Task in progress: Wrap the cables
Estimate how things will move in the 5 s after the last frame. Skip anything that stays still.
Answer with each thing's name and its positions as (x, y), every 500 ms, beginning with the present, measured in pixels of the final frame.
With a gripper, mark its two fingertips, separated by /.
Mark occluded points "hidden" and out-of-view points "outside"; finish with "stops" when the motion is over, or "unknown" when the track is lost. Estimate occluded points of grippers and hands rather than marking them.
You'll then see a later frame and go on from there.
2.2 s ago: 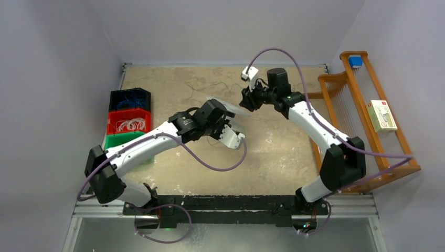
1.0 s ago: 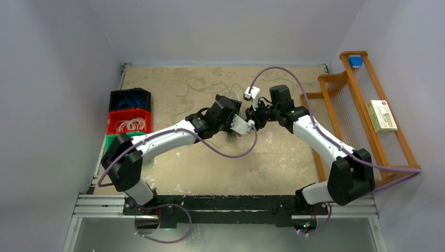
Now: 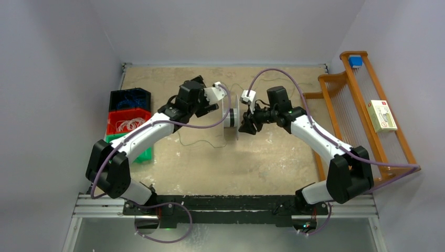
grey cable spool: (231, 118) (228, 122) (226, 128) (226, 132) (231, 131) (236, 130) (238, 134) (234, 136) (235, 134) (231, 129) (227, 123)
thin green cable: (228, 102) (230, 101) (234, 99) (240, 96) stops
robot's left gripper: (192, 85)/(203, 103) (200, 94)/(209, 114) (208, 109)/(215, 128) (209, 111)/(217, 128) (205, 109)/(214, 125) (198, 98)/(207, 115) (204, 109)/(207, 128) (213, 123)/(213, 142) (217, 130)/(217, 130) (216, 118)/(216, 118) (220, 115)/(221, 116)
robot's right gripper: (239, 130)/(241, 123) (240, 128)/(242, 116) (245, 121)/(241, 101) (239, 146)/(230, 134) (235, 147)/(235, 147) (243, 139)/(243, 138) (247, 141)/(247, 141) (246, 142)/(246, 141) (247, 140)/(246, 136) (247, 133)/(244, 117) (234, 131)/(231, 115)

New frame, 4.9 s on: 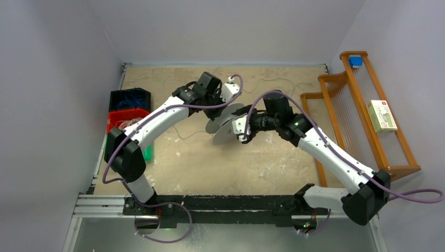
grey cable spool: (227, 123) (229, 123) (232, 125) (236, 131) (238, 130) (238, 130) (237, 128) (235, 129) (236, 127) stops
robot's left gripper: (220, 115)/(220, 115) (225, 115)/(226, 116) (228, 115)/(229, 118) (216, 97)/(226, 115) (225, 113)/(230, 129) (230, 118)/(233, 127) (228, 119)/(231, 125) (229, 121)/(229, 122) (222, 105)/(228, 120) (223, 113)/(228, 129) (228, 112)/(232, 123)
robot's right gripper: (234, 130)/(232, 114) (232, 134)/(229, 123) (232, 130)/(232, 130) (238, 138)/(238, 138) (240, 137)/(239, 136) (240, 136)/(240, 136) (239, 135)/(239, 134) (239, 131)/(239, 131) (240, 135)/(240, 135) stops

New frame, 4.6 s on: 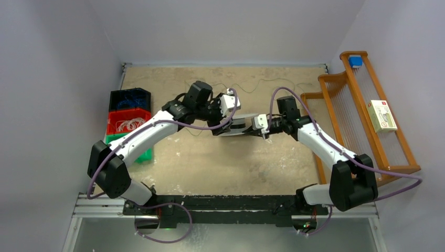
grey cable spool: (238, 125) (238, 125) (238, 125) (234, 116) (229, 106) (223, 92) (210, 47) (201, 50) (203, 57) (201, 58) (208, 75)
robot's left gripper: (226, 115)/(230, 130) (229, 113)/(233, 124) (233, 116)/(235, 123) (231, 116)/(233, 120) (231, 115)/(231, 116) (214, 87)/(215, 88) (197, 42)/(198, 43) (188, 46)/(189, 45) (188, 53)/(189, 53) (186, 50)/(186, 50) (193, 73)/(193, 73)
robot's right gripper: (242, 133)/(242, 133) (243, 133)/(243, 133) (243, 133)/(243, 133) (243, 132)/(243, 132) (244, 131)/(243, 125) (248, 122)/(251, 101) (219, 124)/(221, 104) (199, 123)/(204, 104) (199, 109)/(199, 107) (223, 102)/(223, 102) (238, 88)/(238, 88)

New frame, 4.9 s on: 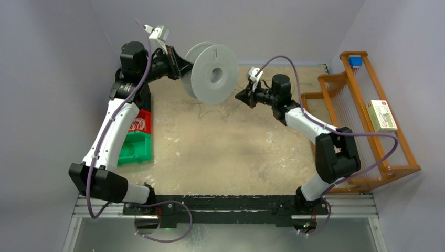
grey cable spool: (209, 73) (205, 82) (204, 90) (209, 92) (207, 95) (207, 87) (205, 84) (197, 75) (191, 68) (196, 79) (202, 97)
thin green cable: (245, 97) (250, 99) (252, 102) (249, 104) (244, 105) (246, 103) (248, 102) (247, 105) (248, 104) stops
robot's left gripper: (195, 65)/(195, 65) (198, 80)/(198, 81) (192, 84)/(193, 84) (197, 84)/(198, 85) (195, 88)/(196, 88) (196, 75)/(197, 75) (195, 76)/(196, 77) (186, 72)/(187, 72) (176, 65)/(177, 65) (187, 72)/(188, 72) (188, 86)/(188, 87)
robot's right gripper: (236, 95)/(236, 95) (236, 83)/(236, 83) (236, 94)/(236, 93) (231, 91)/(231, 89) (228, 92)/(227, 91) (216, 120)/(216, 107) (211, 127)/(211, 114) (209, 133)/(209, 133) (210, 128)/(210, 128) (223, 103)/(223, 103) (234, 101)/(234, 101)

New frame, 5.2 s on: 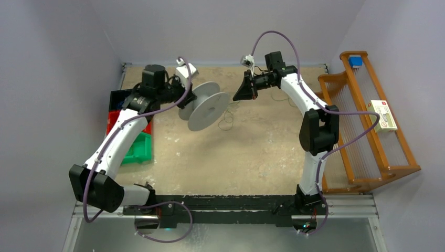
grey cable spool: (204, 106) (208, 102) (207, 97) (203, 92) (202, 84) (202, 78) (204, 79) (206, 92) (211, 100) (212, 100) (208, 101)
thin green cable: (252, 104) (253, 105) (252, 110) (253, 116) (254, 115) (257, 114) (262, 111) (268, 110) (269, 110) (268, 110) (265, 109)
robot's left gripper: (196, 96)/(197, 96) (196, 94)/(197, 95) (195, 94)/(196, 95) (194, 84)/(195, 84) (184, 78)/(184, 77) (187, 73)/(187, 72) (190, 73)/(191, 73) (189, 85)/(189, 85) (199, 95)/(200, 96) stops
robot's right gripper: (233, 99)/(233, 99) (232, 101)/(232, 101) (215, 108)/(215, 107) (204, 131)/(203, 131) (209, 133)/(209, 133) (218, 125)/(218, 124) (229, 114)/(229, 114) (240, 102)/(240, 102) (240, 96)/(240, 96) (237, 100)/(237, 100) (235, 104)/(235, 103)

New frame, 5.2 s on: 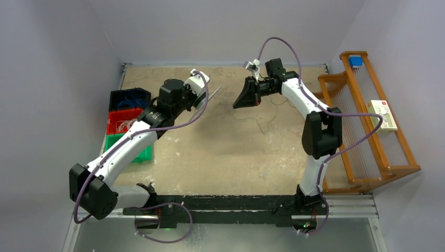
grey cable spool: (204, 100) (204, 87) (209, 76) (213, 74) (215, 73) (210, 71) (197, 96) (196, 96) (197, 94) (198, 93) (198, 84)
thin green cable: (264, 109) (252, 106) (248, 102) (254, 99) (261, 97) (261, 102) (268, 93) (264, 98) (260, 103) (254, 109) (252, 111)
robot's left gripper: (193, 92)/(194, 93) (193, 87)/(193, 88) (198, 66)/(199, 67) (204, 64)/(205, 65) (203, 64)/(204, 65) (197, 61)/(198, 62) (188, 86)/(189, 86) (190, 90)/(191, 91) (188, 85)/(189, 86) (188, 83)/(189, 83) (186, 81)/(186, 80)
robot's right gripper: (233, 106)/(233, 106) (233, 111)/(231, 108) (229, 120)/(231, 108) (216, 134)/(217, 118) (214, 128)/(216, 118) (230, 113)/(230, 113) (251, 79)/(251, 79) (241, 81)/(241, 81) (223, 98)/(223, 98) (210, 117)/(210, 117) (211, 124)/(211, 124)

